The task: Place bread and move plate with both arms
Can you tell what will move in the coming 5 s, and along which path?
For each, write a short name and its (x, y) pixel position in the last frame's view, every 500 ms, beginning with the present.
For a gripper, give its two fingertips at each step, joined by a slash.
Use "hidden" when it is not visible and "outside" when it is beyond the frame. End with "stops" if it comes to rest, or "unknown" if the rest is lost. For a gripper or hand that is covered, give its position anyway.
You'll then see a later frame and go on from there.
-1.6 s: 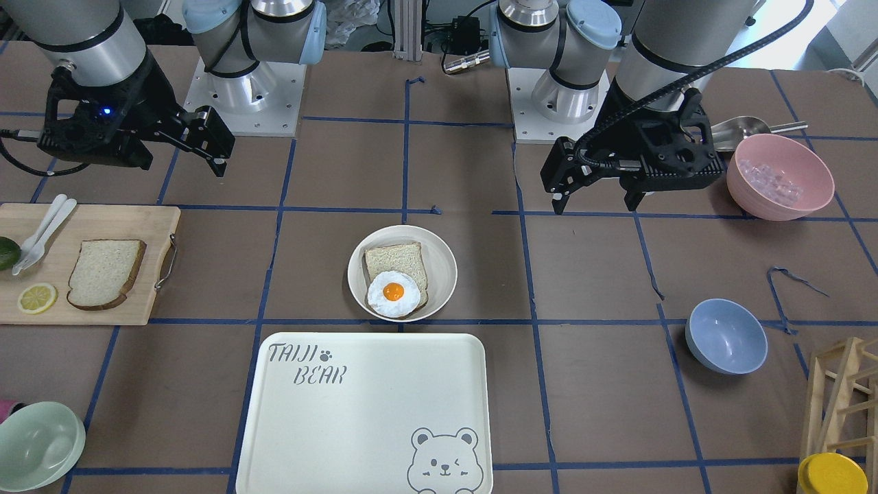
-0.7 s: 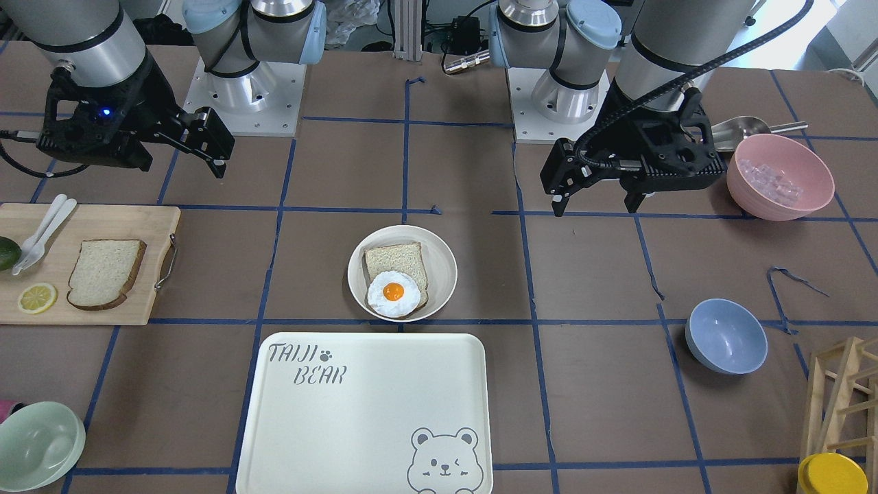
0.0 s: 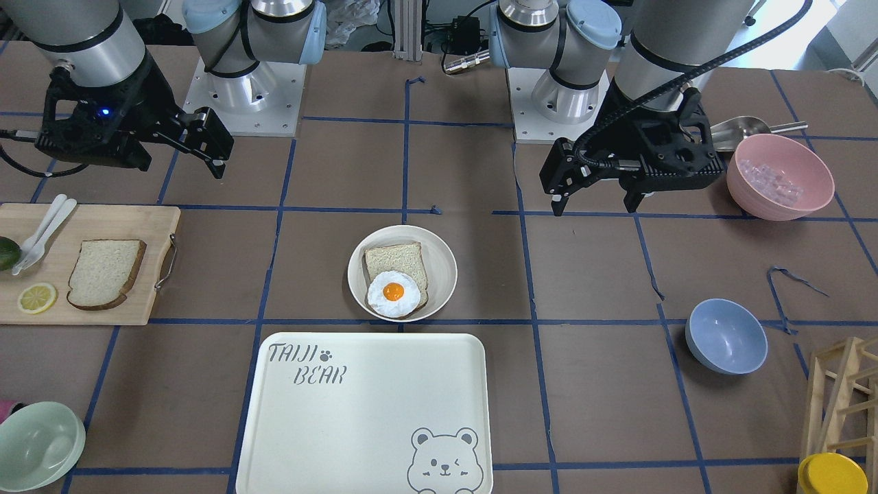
robot's right gripper: (220, 173)/(152, 167) (221, 173)/(153, 166) (220, 173)/(153, 167) (220, 173)/(153, 167) (212, 180)/(145, 172) (172, 197)/(109, 185) (150, 241)/(93, 225) (128, 276)/(75, 263) (127, 293)/(76, 281) (131, 301)/(87, 290) (135, 301)/(99, 292)

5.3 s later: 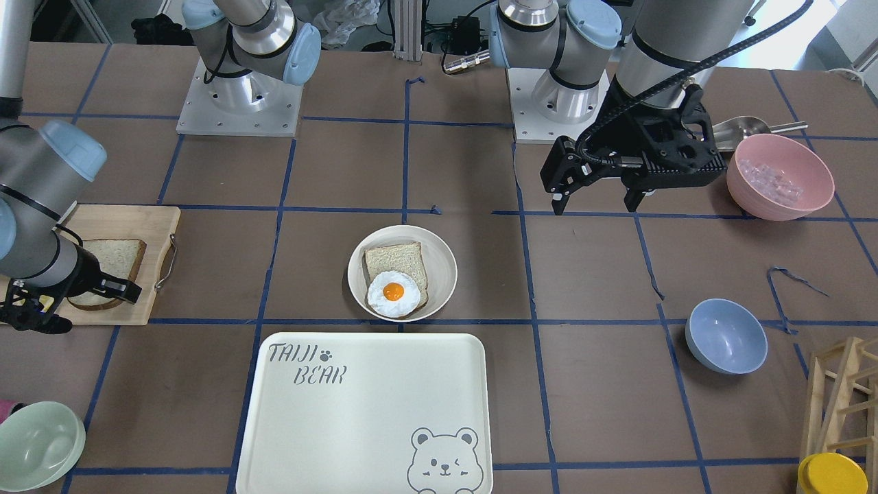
robot's right gripper: (135, 299)/(100, 290) (133, 297)/(104, 289) (123, 290)/(121, 289) (115, 285)/(113, 285) (116, 285)/(107, 282) (135, 286)/(92, 275) (135, 285)/(97, 275) (136, 281)/(103, 271) (130, 276)/(108, 269) (124, 273)/(120, 272) (120, 272)/(116, 271)

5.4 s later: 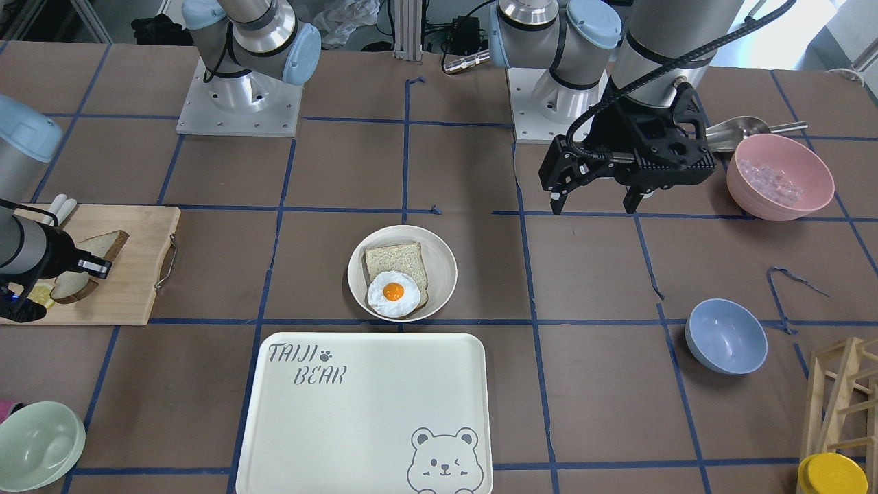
plain bread slice: (88, 266) (170, 267) (253, 268) (328, 270) (361, 274) (388, 277) stops
robot's left gripper: (625, 207)/(558, 209) (624, 207)/(557, 209) (624, 207)/(557, 209) (624, 207)/(557, 209) (624, 207)/(557, 209) (625, 208)/(558, 209) (625, 208)/(558, 210) (624, 207)/(557, 209) (616, 211)/(551, 213) (559, 238)/(501, 240) (508, 258)/(461, 260)
robot's right gripper: (106, 267)/(103, 266) (111, 261)/(109, 261) (240, 258)/(237, 257) (362, 247)/(360, 246) (408, 255)/(406, 254) (408, 257)/(406, 256) (414, 264)/(406, 262) (428, 276)/(378, 260) (323, 278)/(265, 265) (241, 221)/(171, 214) (246, 198)/(178, 193)

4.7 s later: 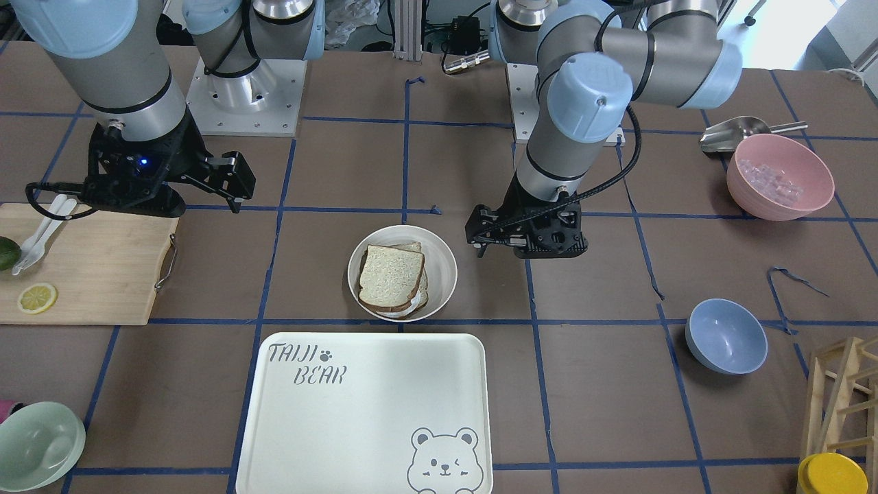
plain bread slice: (390, 277) (390, 277) (390, 277) (388, 281) (385, 286) (383, 290) (377, 324) (370, 362) (360, 394) (349, 424) (345, 436)
round white plate: (402, 273) (402, 273) (402, 273) (401, 276) (399, 279) (397, 282) (394, 314) (391, 350) (383, 382) (372, 411) (368, 422)
bread slice with fried egg: (395, 277) (395, 277) (395, 277) (394, 280) (393, 285) (391, 289) (387, 322) (382, 358) (373, 390) (362, 419) (358, 430)
robot's left gripper: (536, 249)/(482, 251) (497, 258)/(451, 259) (478, 267)/(437, 268) (459, 268)/(435, 268) (442, 264)/(439, 264) (449, 272)/(446, 272) (458, 281)/(455, 281) (458, 320)/(456, 320) (435, 382)/(433, 382) (428, 404)/(425, 404) (432, 406)/(429, 406)
robot's right gripper: (237, 208)/(167, 201) (251, 196)/(184, 192) stops

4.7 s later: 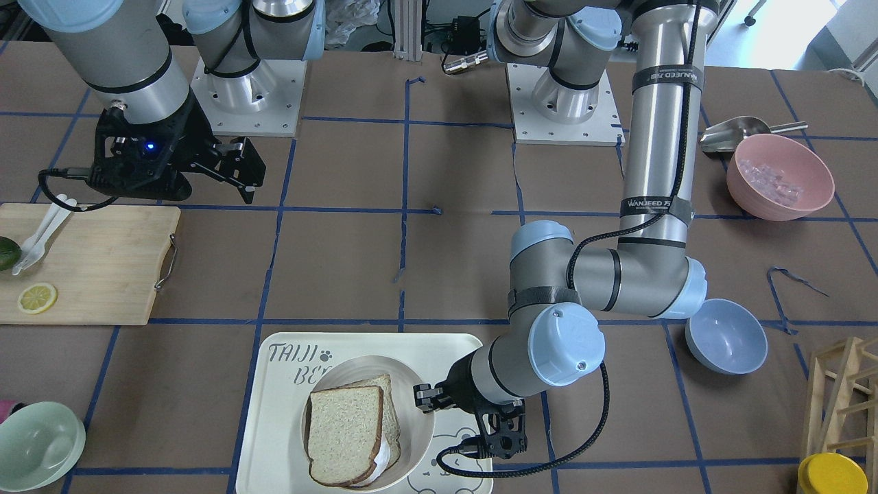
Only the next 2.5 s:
robot's left gripper: (429, 406)/(426, 406) (433, 405)/(429, 406) (454, 399)/(419, 403) (515, 335)/(454, 336) (598, 224)/(527, 218) (637, 192)/(565, 187)

